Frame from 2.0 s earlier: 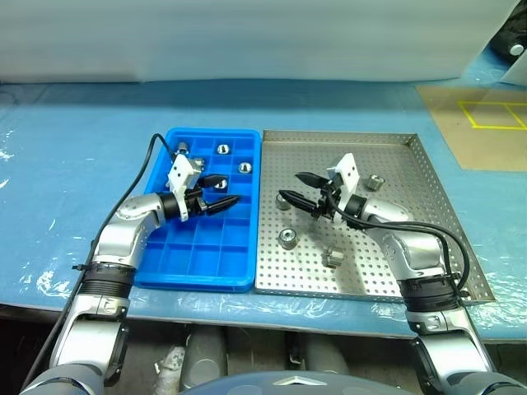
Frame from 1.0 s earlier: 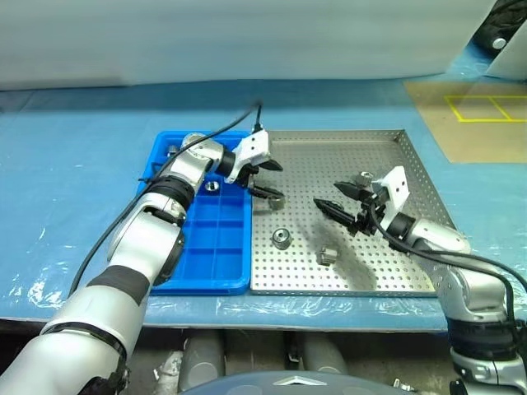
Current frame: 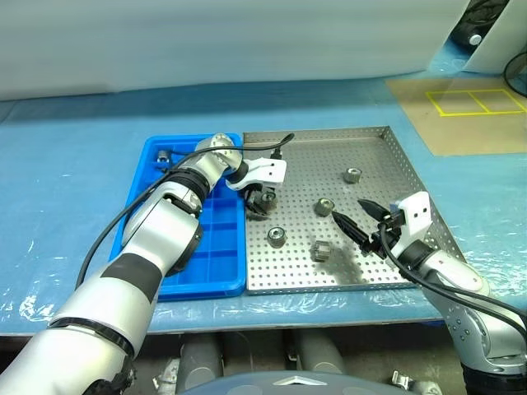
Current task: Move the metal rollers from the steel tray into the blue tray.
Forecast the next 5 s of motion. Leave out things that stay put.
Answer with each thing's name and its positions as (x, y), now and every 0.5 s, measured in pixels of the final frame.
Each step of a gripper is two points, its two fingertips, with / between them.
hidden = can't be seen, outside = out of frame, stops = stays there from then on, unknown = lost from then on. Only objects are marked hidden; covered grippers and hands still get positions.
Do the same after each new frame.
metal roller: (268, 200) (268, 200) (265, 174) (196, 168) (166, 203) (179, 208) (187, 214) (178, 218) hidden hidden hidden
metal roller: (277, 237) (276, 239) (276, 239) (292, 241) (309, 244) (310, 243) (308, 240) (296, 239) (278, 237) (278, 238) (273, 237)
metal roller: (321, 251) (322, 252) (322, 252) (340, 261) (353, 269) (354, 268) (354, 265) (342, 260) (324, 254) (324, 254) (319, 254)
metal roller: (324, 207) (324, 207) (324, 208) (346, 216) hidden hidden hidden (351, 216) (328, 209) (326, 210) (320, 209)
metal roller: hidden hidden (408, 222) hidden (458, 263) (456, 262) (455, 260) hidden hidden hidden hidden
metal roller: (352, 175) (354, 176) (355, 175) hidden (408, 198) (407, 197) (404, 196) hidden (361, 179) (358, 178) (350, 178)
left gripper: (267, 215)/(275, 194) (270, 209)/(276, 197) (265, 180)/(269, 167) (198, 174)/(194, 159) (170, 210)/(165, 195) (184, 213)/(178, 200) (190, 191)/(180, 172) (240, 163)/(235, 143) (278, 206)/(281, 186) (275, 238)/(286, 218) (280, 256)/(291, 236)
right gripper: (331, 212)/(357, 200) (333, 206)/(361, 195) (315, 197)/(339, 184) (245, 166)/(256, 139) (213, 184)/(219, 157) (223, 189)/(227, 161) (230, 189)/(236, 162) (273, 178)/(288, 156) (312, 189)/(334, 172) (313, 191)/(337, 176) (314, 194)/(338, 179)

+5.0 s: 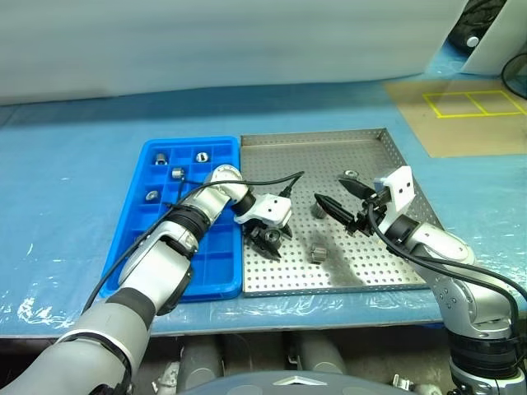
metal roller: hidden (134, 244) hidden (153, 234) (170, 223) (170, 222) (171, 222) (172, 221) hidden (137, 244) (135, 246)
metal roller: (273, 237) (270, 236) (284, 192) (238, 149) (189, 170) (189, 191) (203, 202) (203, 203) hidden (168, 218) (166, 220)
metal roller: (319, 253) (315, 252) (320, 254) (327, 257) (344, 263) (343, 262) (343, 262) (344, 262) (330, 259) (317, 252) (315, 249)
metal roller: (319, 209) (315, 208) (321, 209) (332, 212) (350, 219) (349, 218) (349, 218) (351, 218) (336, 213) (321, 207) hidden
metal roller: hidden hidden hidden hidden hidden (441, 249) hidden (443, 250) hidden hidden (393, 218)
metal roller: (350, 178) (345, 176) (352, 176) hidden hidden hidden (389, 188) hidden hidden (346, 174) (343, 172)
left gripper: (281, 257)/(291, 237) (277, 252)/(286, 235) (298, 205)/(300, 188) (252, 157)/(248, 142) (202, 176)/(198, 164) (202, 197)/(198, 183) (211, 197)/(203, 179) (245, 156)/(235, 135) (293, 191)/(291, 169) (317, 235)/(322, 211) (323, 261)/(330, 236)
right gripper: (314, 194)/(338, 179) (312, 193)/(336, 177) (304, 189)/(328, 173) (284, 168)/(304, 149) (253, 176)/(265, 154) (250, 184)/(259, 161) (253, 186)/(264, 163) (266, 181)/(279, 159) (313, 184)/(336, 167) (335, 194)/(364, 181) (341, 204)/(370, 192)

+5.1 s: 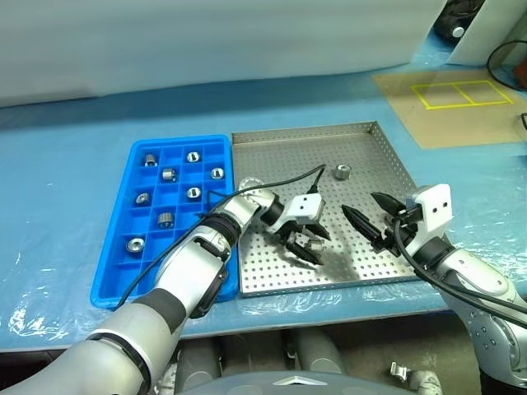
metal roller: (135, 246) (133, 249) (130, 249) (138, 245) (158, 231) hidden (175, 219) (174, 218) hidden hidden hidden
metal roller: (166, 220) (163, 221) (161, 222) hidden (194, 208) (205, 202) (206, 202) (203, 202) (195, 205) (186, 208) (184, 209)
metal roller: (315, 249) (312, 248) (310, 236) (279, 168) (192, 167) (171, 220) (178, 241) (184, 253) (180, 255) (176, 258) (175, 259)
metal roller: hidden (313, 202) hidden (318, 206) (340, 213) (352, 221) (353, 220) (351, 219) (344, 214) (337, 210) (337, 208)
metal roller: (393, 218) (390, 216) (386, 214) hidden hidden (443, 250) (445, 251) (442, 249) hidden hidden (417, 230)
metal roller: (343, 172) (338, 171) (336, 170) (337, 170) hidden (392, 189) (393, 191) (390, 189) (378, 185) (366, 181) (363, 179)
left gripper: (324, 264)/(331, 239) (325, 267)/(333, 242) (323, 256)/(327, 238) (298, 182)/(297, 164) (213, 176)/(208, 161) (194, 229)/(188, 214) (200, 247)/(195, 230) (203, 231)/(194, 211) (234, 216)/(227, 196) (266, 200)/(261, 181) (266, 198)/(262, 179)
right gripper: (341, 206)/(371, 193) (341, 209)/(371, 197) (334, 204)/(363, 192) (304, 185)/(327, 169) (270, 173)/(286, 154) (239, 185)/(249, 161) (241, 217)/(244, 190) (243, 209)/(249, 183) (273, 206)/(285, 186) (304, 202)/(322, 189) (315, 204)/(331, 195)

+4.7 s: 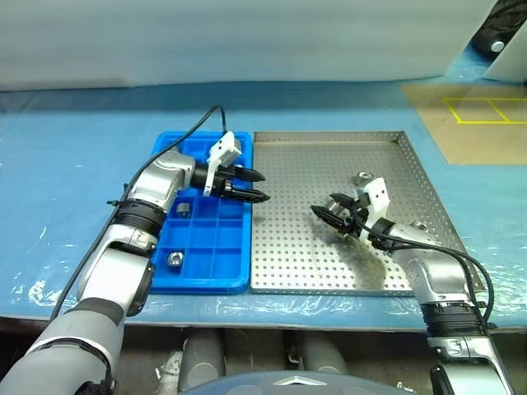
metal roller: hidden (155, 230) (161, 226) (169, 221) (174, 218) (178, 216) (172, 220) hidden hidden hidden hidden
metal roller: (184, 209) (184, 209) (191, 206) (200, 203) (205, 201) (208, 199) (203, 201) (183, 209) hidden hidden hidden
metal roller: (175, 259) (175, 259) (181, 256) (188, 251) (193, 248) (195, 246) (190, 249) (174, 259) hidden hidden hidden
metal roller: (334, 209) (338, 207) (304, 198) (260, 188) (232, 200) (226, 218) (220, 225) (201, 234) (196, 235) stops
metal roller: (417, 230) (417, 230) (426, 237) (438, 246) (444, 251) (447, 254) hidden hidden (406, 226) stops
metal roller: (363, 179) (362, 179) (373, 183) (386, 187) (393, 191) (396, 193) (389, 189) (364, 180) (355, 176) stops
left gripper: (270, 197)/(266, 179) (264, 198)/(259, 179) (235, 201)/(228, 182) (199, 204)/(190, 185) (189, 218)/(179, 199) (190, 206)/(179, 186) (222, 175)/(214, 156) (285, 178)/(282, 156) (306, 207)/(309, 184) (300, 207)/(302, 184) (295, 206)/(296, 183)
right gripper: (310, 207)/(329, 194) (319, 203)/(333, 196) (285, 199)/(296, 190) (241, 195)/(249, 182) (214, 210)/(218, 195) (212, 215)/(216, 197) (262, 193)/(272, 175) (335, 188)/(356, 177) (400, 195)/(430, 192) (392, 211)/(420, 208) (388, 220)/(413, 217)

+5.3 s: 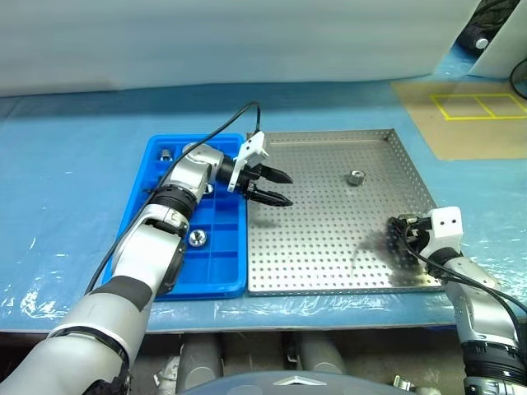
metal roller: hidden (144, 238) (161, 227) (174, 218) (175, 218) (173, 220) hidden hidden hidden hidden (175, 218)
metal roller: hidden (174, 215) (192, 207) (205, 201) (206, 200) (203, 202) hidden hidden (182, 210) (192, 206) (201, 202)
metal roller: hidden (166, 267) (181, 257) (192, 249) (193, 248) (191, 249) hidden hidden (174, 260) (182, 256) (190, 251)
metal roller: (198, 238) (194, 239) (209, 233) (220, 227) (221, 226) (211, 230) (199, 235) (199, 235) (198, 235) (208, 232) (217, 229)
metal roller: (406, 223) (355, 170) (302, 177) (263, 199) (254, 205) (245, 207) (233, 209) (232, 209) (231, 208) (241, 207) (251, 206)
metal roller: (356, 178) hidden hidden (396, 193) (396, 193) hidden (361, 180) (359, 180) (355, 180) (314, 196) (273, 211)
left gripper: (293, 204)/(293, 182) (252, 151)/(245, 132) (226, 176)/(220, 157) (208, 204)/(199, 183) (221, 186)/(213, 165) (266, 171)/(262, 150) (301, 187)/(300, 165) (296, 190)/(295, 169) (289, 191)/(287, 170) (254, 205)/(251, 183) (220, 218)/(214, 196)
right gripper: (390, 219)/(411, 216) (334, 170)/(352, 165) (285, 177)/(296, 165) (247, 198)/(253, 180) (260, 188)/(269, 170) (318, 168)/(337, 157) (357, 174)/(381, 169) (349, 174)/(370, 170) (339, 174)/(360, 171) (298, 198)/(309, 189) (257, 222)/(259, 207)

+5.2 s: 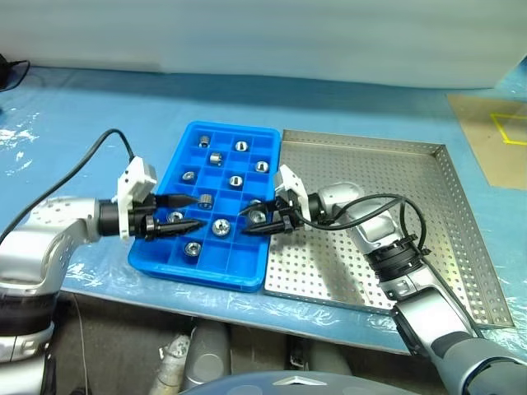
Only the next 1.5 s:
metal roller: (257, 217) (251, 246) (250, 259) (243, 262)
left gripper: (206, 224)/(199, 201) (209, 242)/(202, 217) (214, 216)/(206, 193) (237, 195)/(228, 173)
right gripper: (240, 231)/(239, 214) (242, 256)/(235, 232) (252, 249)/(246, 219) (290, 206)/(299, 182)

